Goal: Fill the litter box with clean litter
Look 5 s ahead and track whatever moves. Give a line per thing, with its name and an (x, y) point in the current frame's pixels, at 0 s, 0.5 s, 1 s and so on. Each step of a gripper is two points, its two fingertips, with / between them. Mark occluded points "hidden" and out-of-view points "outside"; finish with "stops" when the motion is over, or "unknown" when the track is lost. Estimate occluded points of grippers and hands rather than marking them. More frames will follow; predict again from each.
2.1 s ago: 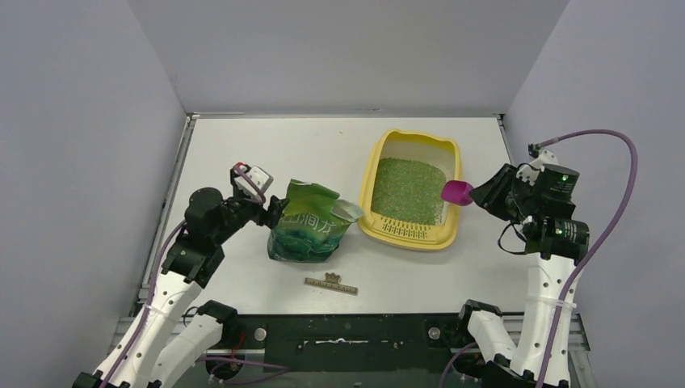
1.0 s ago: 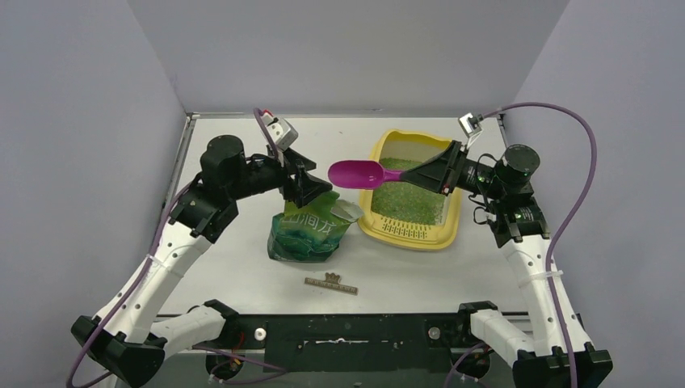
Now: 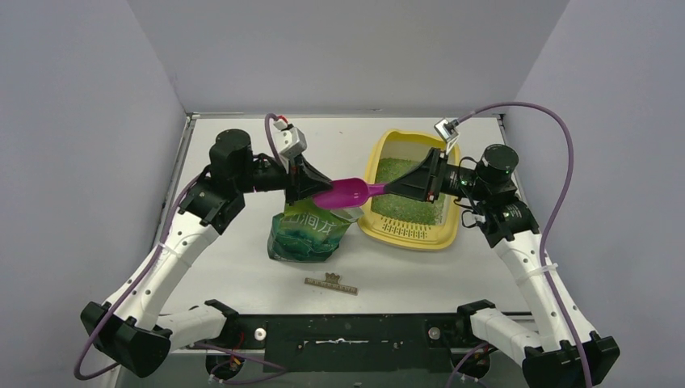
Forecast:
magenta plastic scoop: (360, 192) (359, 193) (357, 193) (356, 194) (359, 192) (376, 187) (372, 206) (356, 207) hidden hidden hidden
robot's left gripper: (333, 182)/(333, 184) (333, 181)/(333, 183) (332, 181)/(332, 183) (330, 183)/(330, 185) (330, 177)/(331, 186) (282, 160)/(300, 182) (276, 188)/(296, 209) (290, 190)/(302, 206) (302, 203)/(302, 204) stops
robot's right gripper: (384, 188)/(385, 187) (382, 196)/(384, 195) (380, 199)/(382, 199) (378, 197)/(380, 198) (379, 197)/(380, 197) (398, 191)/(402, 192) (387, 203)/(393, 206) (362, 205)/(368, 207) (349, 202)/(355, 204) (328, 218)/(335, 218) (337, 211)/(344, 211)

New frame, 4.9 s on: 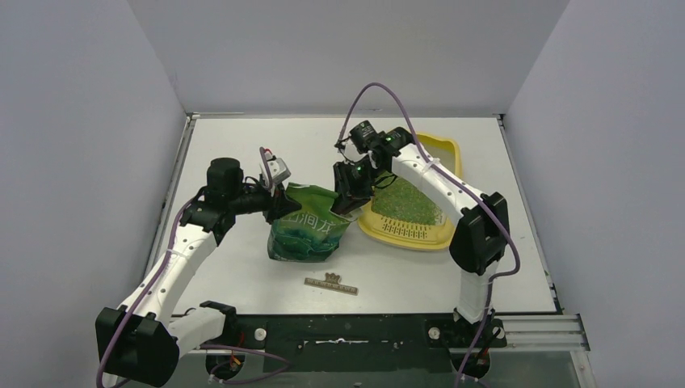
magenta plastic scoop: hidden hidden hidden hidden (334, 207) (339, 206) (345, 205) (352, 205) (360, 206) (366, 208) (369, 208)
robot's right gripper: (335, 212)/(343, 212) (324, 219)/(331, 220) (324, 213)/(329, 217) (328, 205)/(331, 210) (347, 200)/(350, 205) (364, 201)/(366, 205) (369, 202)/(371, 207) (364, 203)/(365, 209) (372, 203)/(374, 208) (381, 208)/(382, 213) (385, 208)/(386, 212)

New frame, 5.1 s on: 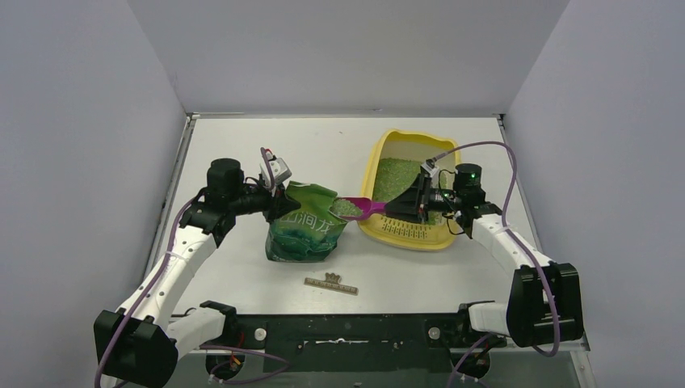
magenta plastic scoop: (369, 208) (370, 209) (370, 209) (370, 210) (380, 210) (394, 202) (411, 188) (433, 172) (444, 174) (434, 170) (425, 160)
robot's left gripper: (300, 203)/(301, 204) (300, 202)/(301, 204) (300, 202)/(301, 204) (300, 203)/(301, 204) (300, 202)/(301, 204) (300, 202)/(301, 204) (300, 202)/(301, 204) (291, 194)/(303, 210) (256, 179)/(284, 195) (224, 177)/(259, 187) (224, 177)/(259, 187)
robot's right gripper: (385, 207)/(387, 212) (372, 203)/(372, 208) (377, 200)/(376, 205) (385, 208)/(386, 212) (398, 210)/(399, 215) (413, 204)/(413, 208) (430, 189)/(430, 194) (454, 175)/(453, 180) (457, 181)/(457, 187) (442, 172)/(444, 179) (435, 159)/(436, 166)

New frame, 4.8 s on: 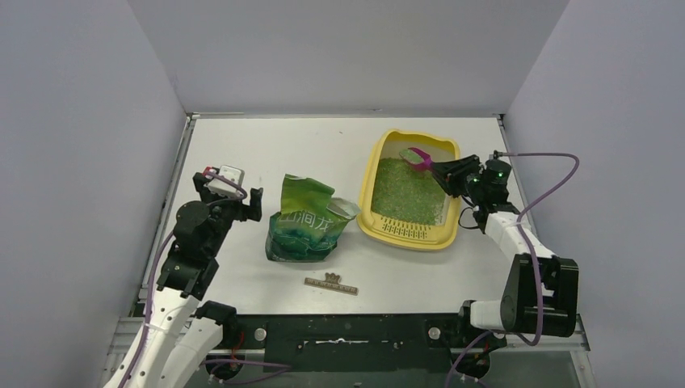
magenta plastic scoop: (424, 163) (427, 157) (419, 159) (441, 158) (445, 162) (438, 166) (437, 179) (423, 199) (430, 207) (441, 202) (445, 179)
robot's right gripper: (433, 165)/(434, 172) (434, 159)/(434, 166) (426, 161)/(427, 167) (447, 160)/(449, 167) (453, 165)/(454, 172) (445, 168)/(447, 174) (444, 182)/(446, 189) (433, 201)/(436, 208) (440, 209)/(442, 215) (450, 205)/(453, 211) (455, 183)/(458, 190)

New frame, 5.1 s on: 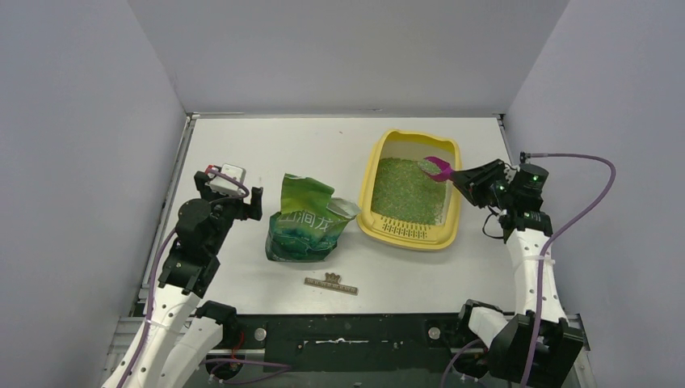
magenta plastic scoop: (445, 173) (435, 182) (459, 197) (455, 197) (445, 197) (435, 197) (425, 198) (410, 205) (399, 231) (395, 253) (393, 267)
robot's right gripper: (452, 175)/(454, 181) (443, 186)/(446, 192) (465, 201)/(470, 207) (461, 199)/(467, 205) (462, 202)/(469, 206) (444, 197)/(450, 201) (436, 199)/(442, 203) (422, 204)/(426, 209) (413, 232)/(416, 237) (407, 252)/(410, 258) (403, 265)/(407, 271)

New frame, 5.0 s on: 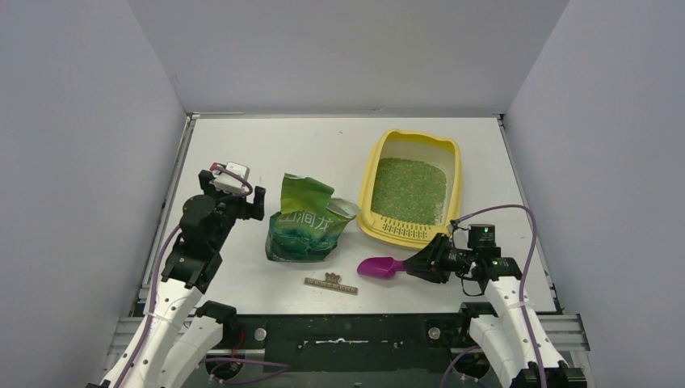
magenta plastic scoop: (393, 267) (394, 270) (395, 272) (402, 267) (406, 264) stops
robot's left gripper: (229, 178)/(264, 188) (230, 178)/(264, 188) (230, 178)/(264, 189) (230, 178)/(264, 189) (231, 178)/(265, 189) (231, 178)/(265, 189) (231, 178)/(265, 189) (231, 178)/(265, 189) (230, 181)/(265, 190) (263, 193)/(287, 205) (282, 190)/(297, 200)
robot's right gripper: (403, 265)/(407, 270) (402, 266)/(408, 275) (403, 266)/(414, 281) (413, 264)/(429, 281) (422, 251)/(441, 268) (421, 208)/(443, 220) (421, 205)/(446, 214) (430, 206)/(456, 213) (410, 174)/(434, 178) (360, 203)/(378, 188) (349, 219)/(363, 201)

